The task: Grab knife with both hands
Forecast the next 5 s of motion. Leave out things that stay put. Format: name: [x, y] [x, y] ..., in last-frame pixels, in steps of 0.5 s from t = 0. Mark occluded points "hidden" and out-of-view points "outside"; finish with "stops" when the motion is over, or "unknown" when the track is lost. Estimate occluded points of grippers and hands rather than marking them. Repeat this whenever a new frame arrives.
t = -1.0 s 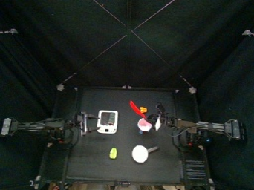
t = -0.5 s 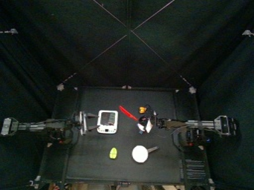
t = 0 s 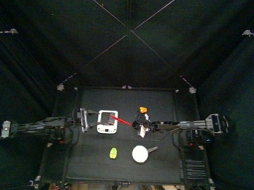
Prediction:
red plastic knife: [121, 121] [119, 124] [118, 124] [118, 124] [117, 124] [116, 124] [116, 125] [115, 124] [115, 124] [115, 124] [114, 120]
robot's left gripper: [97, 119] [101, 117] [101, 121] [100, 122] [99, 120] [100, 120] [102, 121] [104, 120] [104, 121] [104, 121] [102, 120]
robot's right gripper: [133, 126] [131, 128] [131, 128] [129, 128] [129, 128] [129, 128] [128, 128] stops

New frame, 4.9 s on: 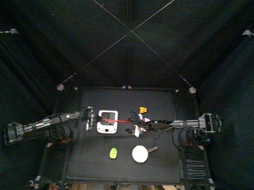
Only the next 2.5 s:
red plastic knife: [115, 121] [112, 117] [111, 117] [111, 119] [113, 117] [114, 115]
robot's left gripper: [102, 119] [101, 119] [101, 119] [100, 121] [101, 116] [103, 113]
robot's right gripper: [127, 127] [128, 121] [125, 113] [125, 117] [125, 119] [126, 118]

